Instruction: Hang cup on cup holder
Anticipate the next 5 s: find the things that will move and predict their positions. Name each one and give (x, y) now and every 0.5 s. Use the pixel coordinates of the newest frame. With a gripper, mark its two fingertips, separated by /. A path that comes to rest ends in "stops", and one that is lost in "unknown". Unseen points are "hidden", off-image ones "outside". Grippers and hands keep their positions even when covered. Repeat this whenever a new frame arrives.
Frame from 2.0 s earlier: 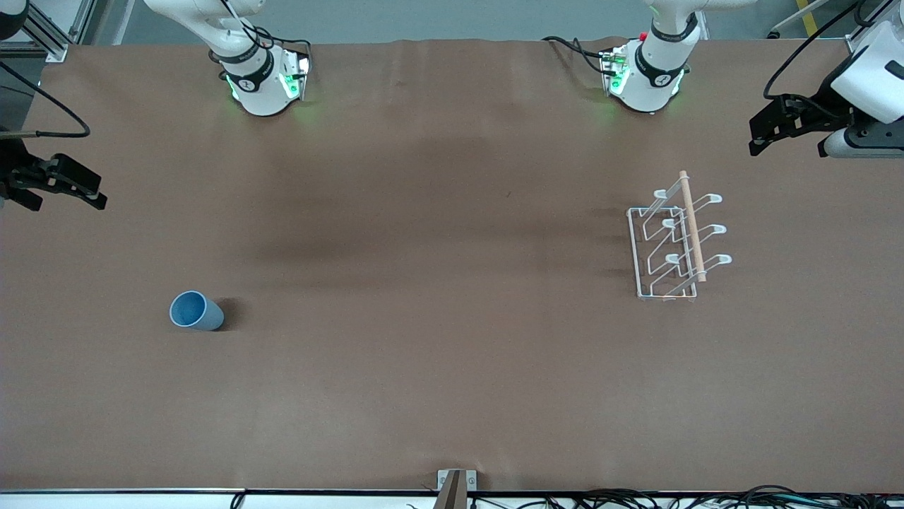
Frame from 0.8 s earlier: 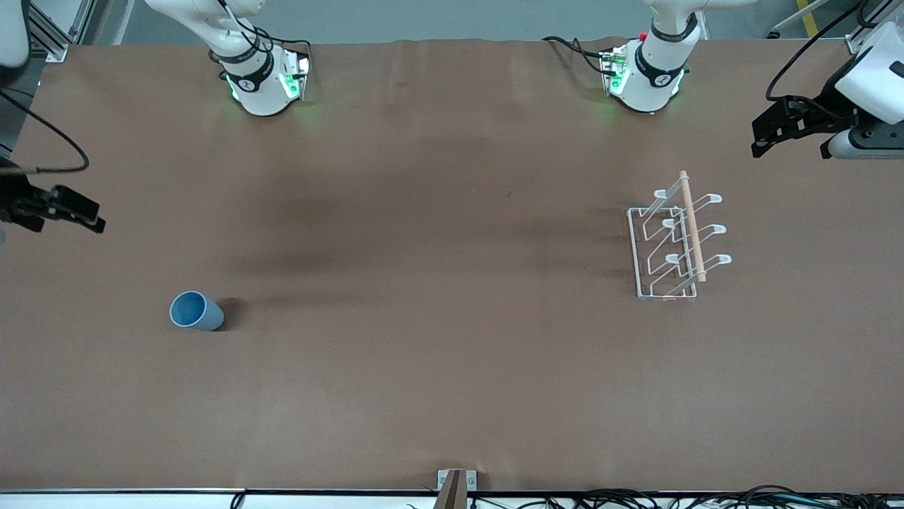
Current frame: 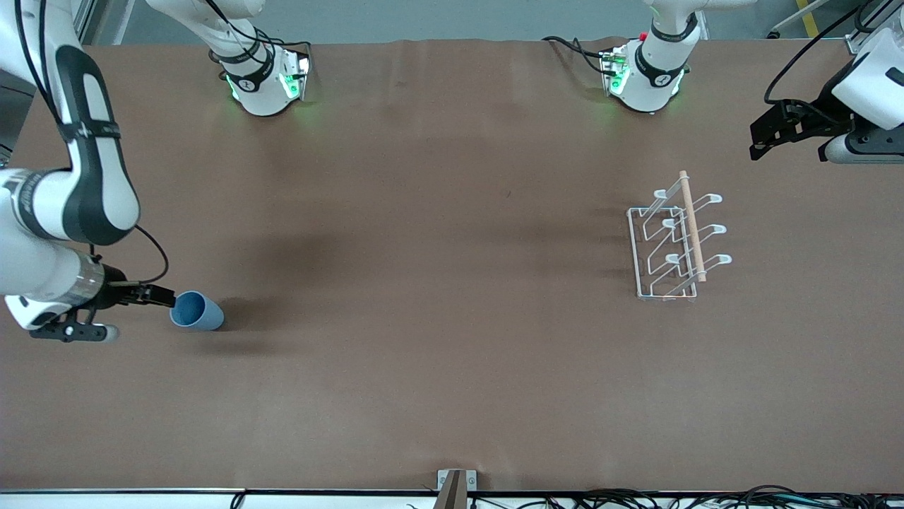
blue cup: (196, 311) (196, 311) (205, 305) (215, 298) (237, 285) (306, 267) (375, 238) (421, 198) (422, 180) (426, 167) (432, 159)
robot's left gripper: (755, 155)/(818, 156) (752, 157)/(815, 158) (753, 157)/(815, 158) (754, 157)/(817, 158) (750, 156)/(813, 158) (725, 147)/(788, 154) (570, 116)/(622, 144) (489, 91)/(529, 129) (466, 76)/(495, 117) (441, 114)/(465, 153) (435, 131)/(456, 170)
robot's right gripper: (128, 300)/(170, 302) (156, 302)/(193, 305) (177, 295)/(194, 296) (188, 298)/(191, 298) (216, 282)/(218, 281) (291, 266)/(293, 266) (362, 242)/(363, 241) (407, 193)/(408, 192) (407, 178)/(408, 177) (407, 173)/(408, 172) (420, 160)/(421, 158)

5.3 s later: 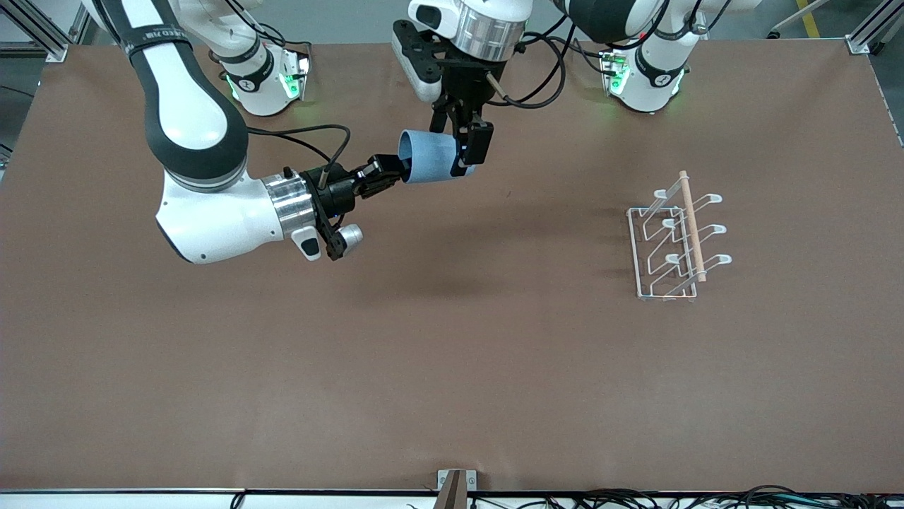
blue cup: (435, 156) (439, 155) (444, 157) (466, 164) (540, 182) (621, 205) (668, 219) (693, 227) (691, 239) (688, 246) (674, 255)
robot's left gripper: (434, 135)/(455, 174) (429, 145)/(447, 185) (430, 154)/(443, 186) (456, 158)/(470, 191) (525, 172)/(542, 204) (623, 195)/(640, 228) (676, 211)/(686, 242) (693, 219)/(701, 251) (699, 230)/(701, 263) (698, 234)/(699, 267) (696, 237)/(697, 270)
robot's right gripper: (421, 162)/(423, 160) (426, 157)/(428, 155) (424, 161)/(426, 159) (413, 162)/(425, 148) (308, 202)/(338, 181) (164, 218)/(210, 205) (60, 213)/(125, 203) (61, 207)/(125, 200) stops

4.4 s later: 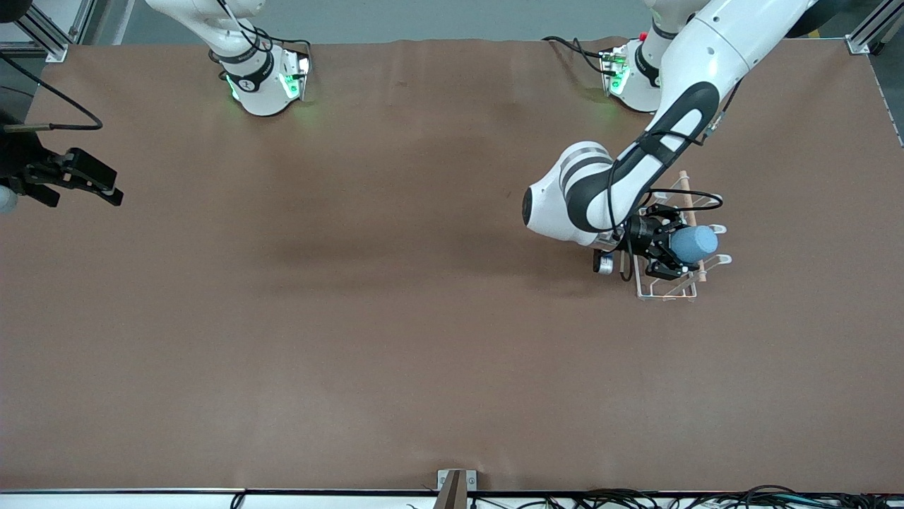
blue cup: (689, 245) (675, 254) (662, 263) (655, 267) (655, 267) hidden hidden (655, 267) stops
robot's left gripper: (699, 234)/(700, 267) (696, 237)/(697, 270) (689, 235)/(695, 272) (684, 241)/(701, 276) (650, 236)/(692, 258) (657, 248)/(712, 249) (712, 231)/(776, 225) (712, 210)/(778, 202) (784, 173)/(853, 169) (790, 144)/(855, 143) (771, 137)/(835, 140)

